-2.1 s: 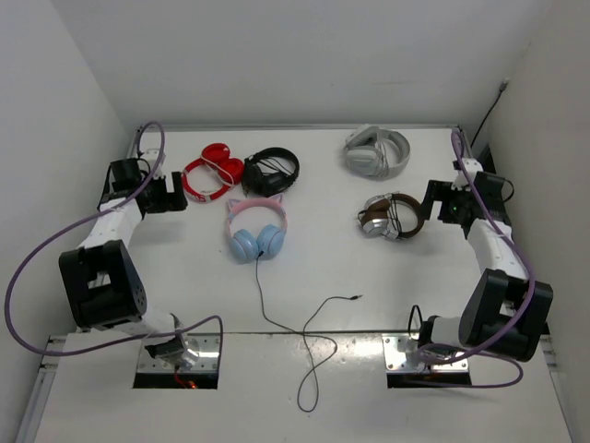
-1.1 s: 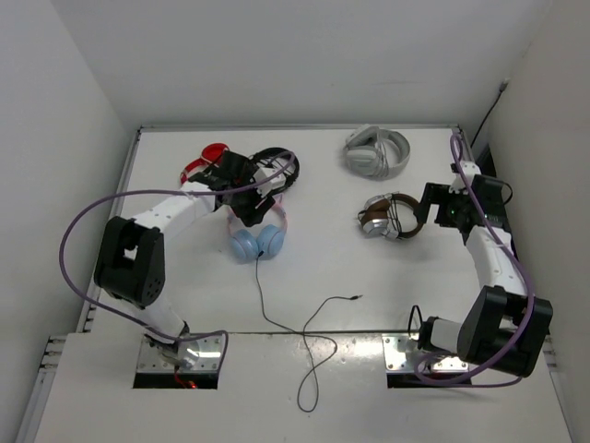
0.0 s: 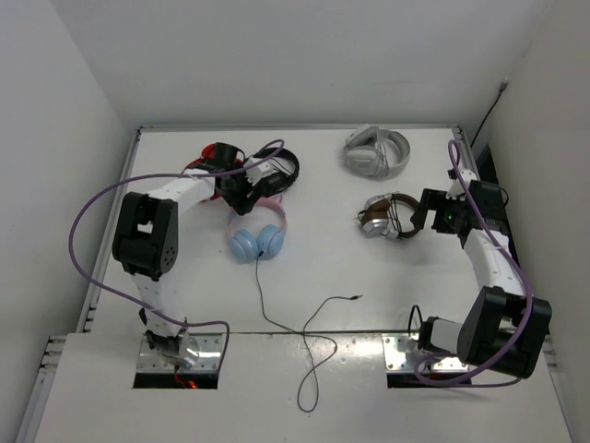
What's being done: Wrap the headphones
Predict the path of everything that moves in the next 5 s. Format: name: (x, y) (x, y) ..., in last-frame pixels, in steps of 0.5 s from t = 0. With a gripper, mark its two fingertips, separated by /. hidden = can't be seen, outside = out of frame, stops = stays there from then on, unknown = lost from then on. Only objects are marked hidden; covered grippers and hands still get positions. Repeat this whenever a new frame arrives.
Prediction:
pink and blue cat-ear headphones: (256, 231) (256, 231) (256, 231) (263, 232) (264, 236) (265, 241) (265, 241) (264, 241) (263, 242) (261, 228) (249, 179)
robot's left gripper: (238, 195)/(251, 211) (243, 198)/(254, 214) (248, 201)/(259, 217) (252, 208)/(252, 208) (239, 231)/(239, 231) (232, 233)/(239, 234) (230, 233)/(244, 239) (235, 227)/(244, 232) (241, 232)/(242, 233) (236, 206)/(238, 206) (224, 176)/(225, 176)
robot's right gripper: (412, 218)/(442, 222) (412, 220)/(442, 223) (413, 221)/(443, 225) (412, 222)/(442, 226) (415, 223)/(444, 228) (413, 223)/(442, 229) (410, 223)/(438, 228) (408, 223)/(437, 228) (403, 222)/(432, 224) (360, 229)/(384, 219) (329, 264)/(345, 245)

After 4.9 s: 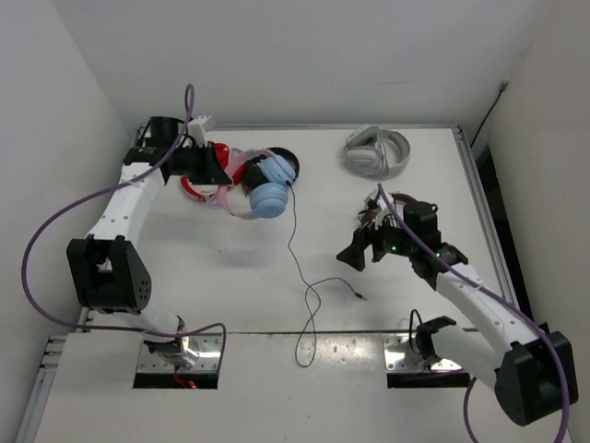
pink and blue cat-ear headphones: (253, 184) (240, 167) (232, 153) (230, 150) (227, 146) (221, 142) (219, 141) (221, 147) (250, 168) (257, 192) (259, 215)
robot's left gripper: (229, 181)/(230, 181) (219, 169)/(219, 168) (209, 159)/(210, 159) (212, 162)/(212, 161) (211, 161)/(212, 160) (211, 165)/(212, 164) (212, 169)/(212, 167) (201, 171)/(201, 170) (215, 178)/(217, 177) (229, 189)/(231, 190) (235, 197)/(236, 198)
robot's right gripper: (337, 255)/(355, 238) (307, 274)/(321, 252) (290, 270)/(307, 257) (271, 257)/(289, 250) (278, 253)/(292, 252) (276, 251)/(289, 251) (273, 246)/(279, 245) (271, 258)/(271, 258) (269, 248)/(269, 247) (280, 240)/(280, 239) (300, 230)/(300, 229)

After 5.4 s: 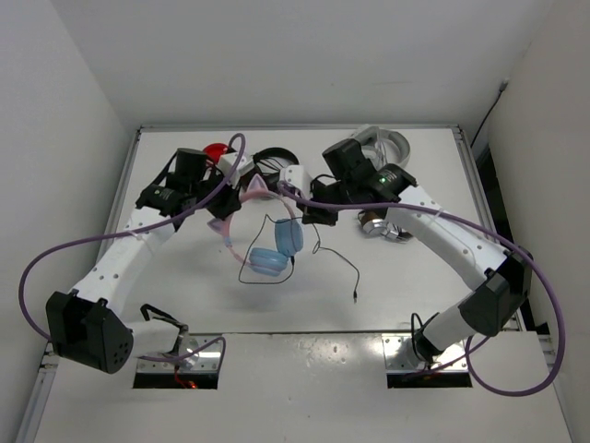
pink and blue cat-ear headphones: (260, 232) (264, 233) (266, 231) (267, 215) (262, 187) (255, 167) (244, 161) (231, 157) (227, 159) stops
robot's left gripper: (240, 205)/(241, 206) (244, 209)/(245, 210) (247, 209)/(248, 210) (247, 198)/(248, 199) (235, 181)/(236, 181) (231, 167)/(232, 167) (219, 165)/(220, 164) (201, 162)/(202, 161) (198, 170)/(199, 169) stops
robot's right gripper: (303, 220)/(303, 219) (306, 200)/(306, 199) (329, 191)/(330, 191) (314, 201)/(315, 200) (290, 217)/(290, 217) (288, 233)/(288, 232) (288, 240)/(289, 240) (277, 249)/(279, 248) (282, 247)/(288, 245) (318, 234)/(327, 227) (338, 254)/(349, 246)

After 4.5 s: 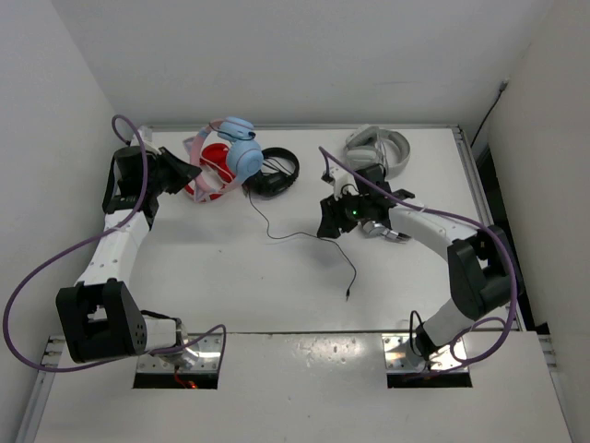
pink and blue cat-ear headphones: (227, 159) (227, 159) (227, 160) (216, 155) (201, 153) (209, 162) (220, 175) (234, 195) (247, 214) (258, 231) (265, 239)
robot's left gripper: (198, 170)/(199, 169) (198, 170)/(199, 169) (198, 171)/(199, 170) (188, 173)/(189, 172) (170, 177)/(171, 175) (170, 180)/(172, 179) (178, 181)/(180, 180) (195, 192)/(198, 192) (210, 203)/(212, 203) (227, 214)/(229, 215) (236, 216)/(238, 217)
robot's right gripper: (318, 234)/(327, 227) (338, 254)/(349, 246) (340, 255)/(341, 254) (336, 274)/(336, 273) (324, 299)/(324, 298) (317, 303)/(317, 302) (310, 271)/(310, 270) (305, 239)/(305, 238) (309, 182)/(309, 181) (320, 141)/(320, 140) (333, 130)/(334, 130)

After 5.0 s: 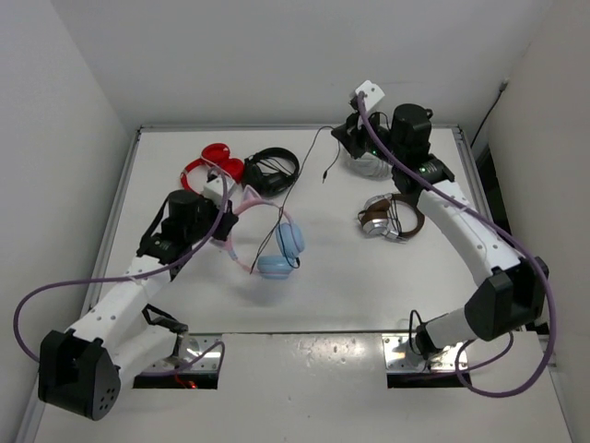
pink and blue cat-ear headphones: (265, 239) (270, 228) (267, 197) (250, 177) (248, 188) (253, 205) (255, 204) stops
robot's left gripper: (236, 216)/(238, 217) (243, 212)/(245, 213) (238, 192)/(240, 191) (217, 187)/(218, 186) (213, 204)/(214, 203) (216, 215)/(218, 214) (219, 213)/(220, 213) (220, 213)/(221, 212) (223, 213)/(225, 212) stops
robot's right gripper: (333, 130)/(334, 130) (324, 141)/(324, 141) (303, 187)/(304, 187) (283, 210)/(283, 210) (278, 232)/(278, 232) (276, 251)/(276, 251) (278, 263)/(285, 263) (281, 263)/(282, 257) (282, 275)/(277, 268) (268, 279)/(262, 274) (271, 285)/(265, 280)

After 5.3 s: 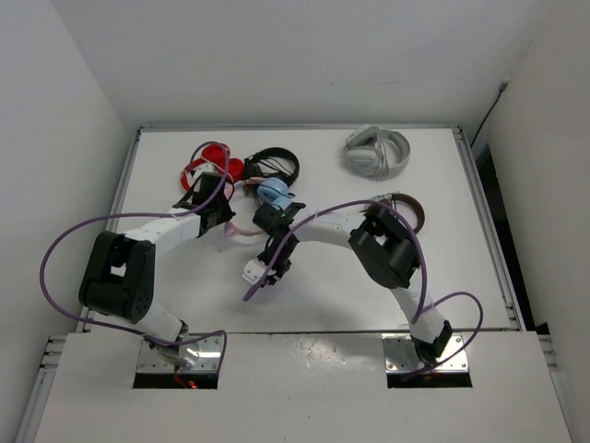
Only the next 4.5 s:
pink and blue cat-ear headphones: (259, 206) (259, 207) (259, 209) (260, 213) (261, 216) (263, 219) (260, 233) (254, 241) (250, 248) (248, 250)
robot's left gripper: (225, 214)/(227, 213) (226, 214)/(228, 213) (226, 216)/(228, 216) (225, 220)/(227, 219) (227, 219)/(229, 218) (228, 223)/(230, 222) (219, 235)/(221, 234) (213, 245)/(215, 245) (211, 246)/(221, 246) (201, 231)/(224, 230)
robot's right gripper: (270, 285)/(263, 280) (268, 284)/(264, 281) (268, 286)/(267, 285) (248, 259)/(247, 258) (231, 228)/(231, 228) (238, 206)/(239, 205) (236, 203)/(237, 203) (239, 217)/(240, 217) (242, 220)/(242, 220) (238, 223)/(239, 223)

